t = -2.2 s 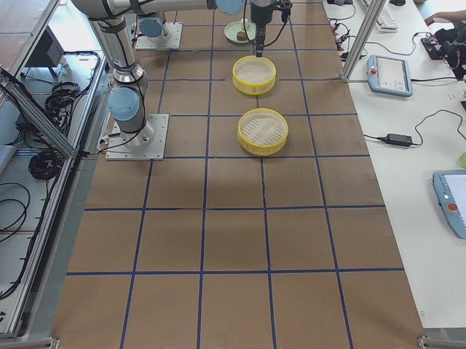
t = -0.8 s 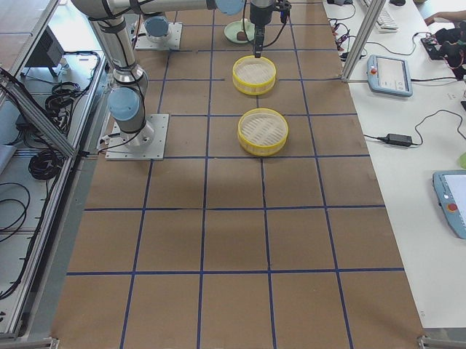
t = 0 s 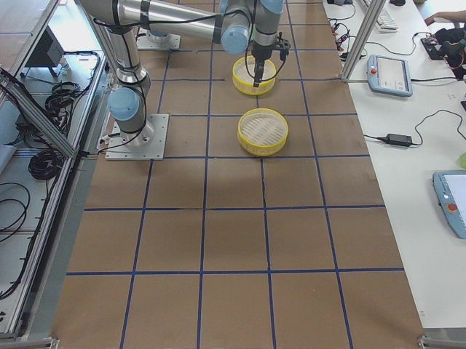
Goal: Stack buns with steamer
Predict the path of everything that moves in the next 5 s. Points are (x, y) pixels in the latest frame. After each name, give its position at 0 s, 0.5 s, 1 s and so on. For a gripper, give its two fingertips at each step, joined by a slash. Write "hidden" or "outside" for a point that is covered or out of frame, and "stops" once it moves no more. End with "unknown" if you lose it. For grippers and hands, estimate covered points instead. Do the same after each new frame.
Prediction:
yellow steamer basket: (263, 132) (263, 132) (263, 132) (263, 132) (263, 131) (263, 131) (263, 122) (264, 112) (263, 99) (259, 80) (256, 65)
white bun: hidden hidden hidden (246, 26) (250, 36) (253, 46) hidden hidden hidden hidden hidden
left gripper: outside outside outside (248, 26)/(248, 22) (251, 34)/(251, 31) (254, 44)/(254, 40) (257, 48)/(257, 44) (260, 46)/(260, 42) (262, 45)/(262, 41) outside outside
right gripper: (256, 87)/(256, 83) (262, 112)/(262, 108) (269, 138)/(269, 133) (272, 156)/(272, 151) (269, 154)/(269, 150) (267, 152)/(267, 149) (267, 142)/(267, 139) (267, 131)/(267, 128) (264, 116)/(264, 113) (258, 95)/(258, 92) (252, 77)/(252, 74)

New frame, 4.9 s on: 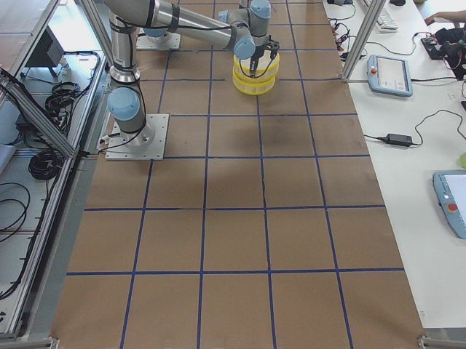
right gripper: (252, 76)/(252, 73) (251, 78)/(251, 75) (251, 79)/(251, 76) (252, 80)/(252, 77) (253, 81)/(253, 78) (255, 82)/(255, 77) (252, 72)/(252, 67) (248, 64)/(248, 60) (243, 57)/(243, 53) stops

